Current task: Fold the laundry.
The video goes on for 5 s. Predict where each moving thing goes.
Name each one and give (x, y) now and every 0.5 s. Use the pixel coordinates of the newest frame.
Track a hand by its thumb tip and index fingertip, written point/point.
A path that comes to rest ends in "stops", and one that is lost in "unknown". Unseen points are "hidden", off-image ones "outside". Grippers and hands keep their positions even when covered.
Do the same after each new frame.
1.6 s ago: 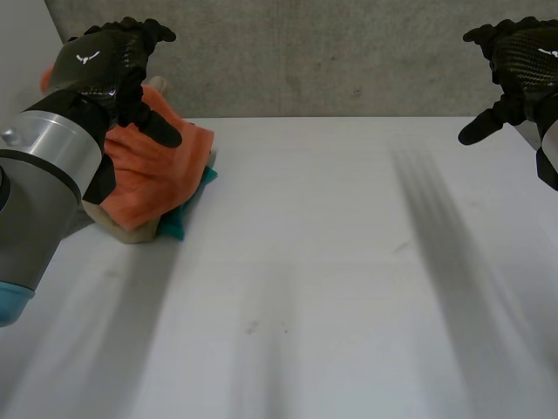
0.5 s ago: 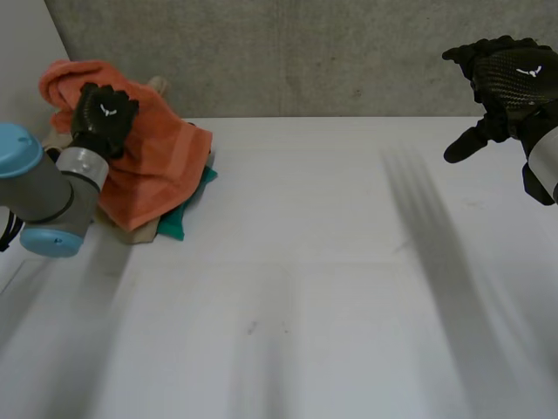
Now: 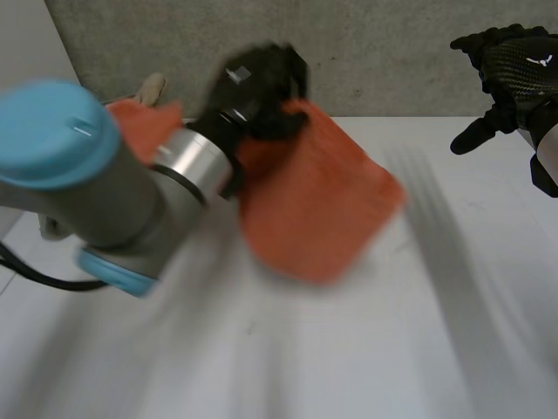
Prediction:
orange towel: (275, 179) (282, 215) (289, 252) (303, 269) (308, 269) (311, 270) (341, 239) (360, 73) (349, 131) (338, 190) (339, 233)
left robot hand: (303, 120)/(302, 87) (246, 178)/(252, 144) (188, 235)/(203, 200) (168, 260)/(185, 226) (166, 231)/(181, 202) (158, 199)/(171, 175) (152, 190)/(163, 168) (167, 27)/(174, 14) (201, 102)/(213, 85) (236, 178)/(252, 156) (243, 232)/(262, 204)
right robot hand: (455, 148)/(453, 44) (441, 208)/(426, 126) (427, 267)/(399, 207) (443, 288)/(413, 252) (425, 267)/(402, 244) (399, 243)/(383, 225) (477, 209)/(459, 189) (490, 65)/(484, 34) (471, 122)/(461, 95) (452, 178)/(439, 156) (458, 218)/(441, 199)

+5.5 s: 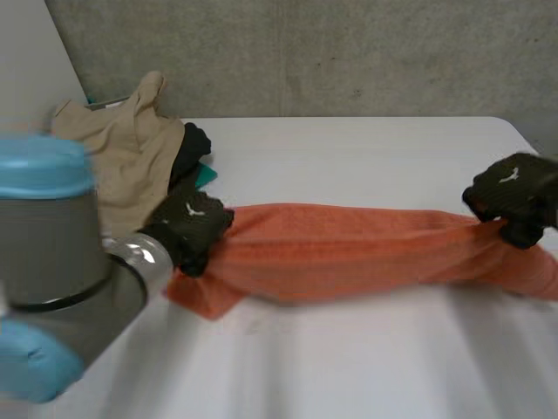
orange towel: (357, 253) (323, 168) (278, 173) (269, 198) (297, 240) (344, 281) (346, 282) (345, 276) (340, 271) stops
left robot hand: (208, 255)/(229, 220) (211, 114)/(221, 88) (215, 141)/(228, 107) (209, 161)/(226, 125) (204, 194)/(220, 161) (213, 240)/(232, 204) (212, 244)/(232, 206) (206, 230)/(226, 192) (201, 213)/(220, 178) stops
right robot hand: (504, 231)/(481, 217) (498, 116)/(477, 83) (444, 152)/(414, 104) (385, 178)/(349, 131) (410, 206)/(383, 172) (441, 266)/(403, 217) (448, 265)/(410, 226) (464, 268)/(426, 230) (459, 292)/(416, 244) (440, 301)/(400, 260) (433, 295)/(402, 263)

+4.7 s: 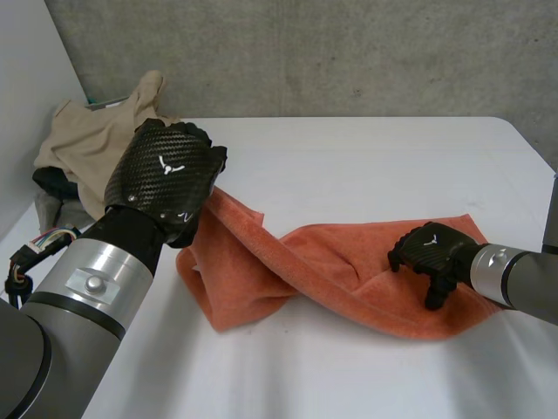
orange towel: (340, 271) (340, 271) (342, 269) (347, 265) (352, 261) (345, 244) (335, 224) (324, 224) (324, 224) (344, 214) (359, 228)
left robot hand: (201, 211)/(220, 176) (201, 210)/(219, 175) (205, 208)/(223, 174) (216, 205)/(233, 173) (226, 201)/(244, 172) (222, 231)/(242, 191) (213, 269)/(238, 214) (171, 266)/(194, 209) (187, 276)/(214, 229) (190, 231)/(208, 199) (204, 206)/(220, 176)
right robot hand: (432, 305)/(394, 266) (434, 289)/(408, 261) (447, 271)/(426, 250) (475, 250)/(453, 230) (504, 229)/(479, 209) (497, 241)/(472, 216) (482, 261)/(457, 230) (473, 271)/(448, 237) (471, 273)/(447, 240) (511, 236)/(484, 205) (515, 211)/(490, 185)

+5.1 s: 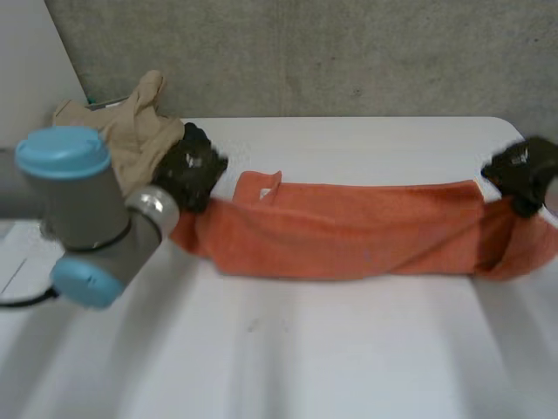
orange towel: (362, 231) (350, 223) (338, 215) (347, 224) (361, 237) (373, 246) (378, 242) (377, 241) (368, 267) (367, 266) (373, 251)
left robot hand: (207, 201)/(222, 172) (200, 220)/(216, 188) (193, 239)/(209, 204) (177, 285)/(200, 241) (158, 337)/(191, 283) (177, 302)/(209, 245) (201, 290)/(231, 239) (194, 283)/(218, 243) (180, 313)/(203, 277) (205, 268)/(225, 237) (229, 206)/(248, 165)
right robot hand: (516, 206)/(491, 182) (503, 223)/(481, 189) (490, 239)/(472, 196) (512, 263)/(502, 228) (544, 288)/(541, 266) (556, 281)/(556, 254) outside outside outside (541, 212)/(519, 186) (546, 216)/(521, 167)

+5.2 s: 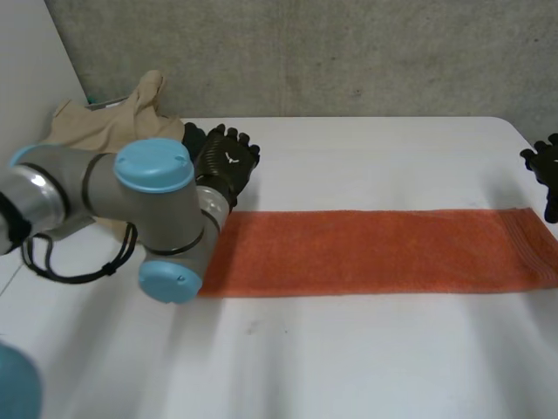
orange towel: (375, 252) (411, 259) (434, 264) (403, 264) (372, 264) (348, 263) (334, 262) (327, 264) (328, 264) (328, 263) (437, 215)
left robot hand: (234, 203)/(255, 152) (219, 233)/(243, 166) (210, 258)/(237, 177) (225, 258)/(253, 176) (241, 259)/(270, 176) (266, 260)/(295, 178) (306, 263)/(333, 183) (286, 305)/(300, 232) (284, 278)/(319, 193) (285, 267)/(325, 179) (308, 250)/(353, 157)
right robot hand: (550, 218)/(523, 155) outside outside outside outside (414, 252)/(386, 205) (381, 261)/(360, 188) (387, 291)/(368, 233) (376, 305)/(369, 240) (366, 286)/(360, 244) (472, 226)/(472, 201)

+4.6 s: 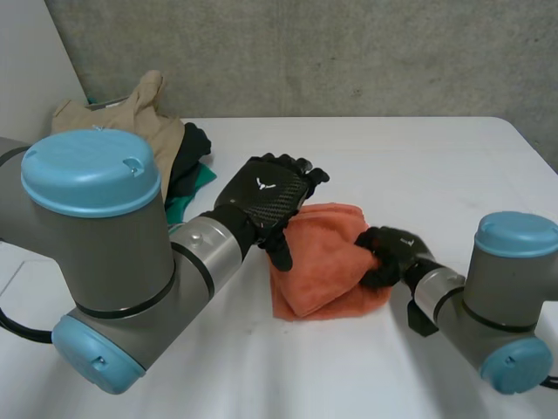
orange towel: (328, 263) (464, 203) (521, 181) (526, 185) stops
khaki shorts: (118, 159) (118, 159) (118, 159) (118, 159) (123, 152) (148, 120) (231, 205) (299, 268) (311, 241) (323, 214) (313, 221)
left robot hand: (285, 265)/(325, 177) (313, 246)/(359, 152) (325, 230)/(375, 130) (325, 216)/(378, 109) (131, 151)/(143, 89) (197, 94)/(207, 65) (213, 168)/(238, 93) (221, 217)/(257, 113) (201, 170)/(222, 107) (181, 124)/(188, 100) (195, 110)/(199, 67)
right robot hand: (364, 281)/(358, 244) (498, 213)/(500, 190) (550, 165)/(556, 141) (546, 131)/(556, 96) (430, 277)/(384, 200) (438, 289)/(394, 212) (438, 248)/(394, 165) (433, 206)/(391, 124) (406, 165)/(376, 109) (379, 124)/(362, 94) (390, 133)/(374, 86)

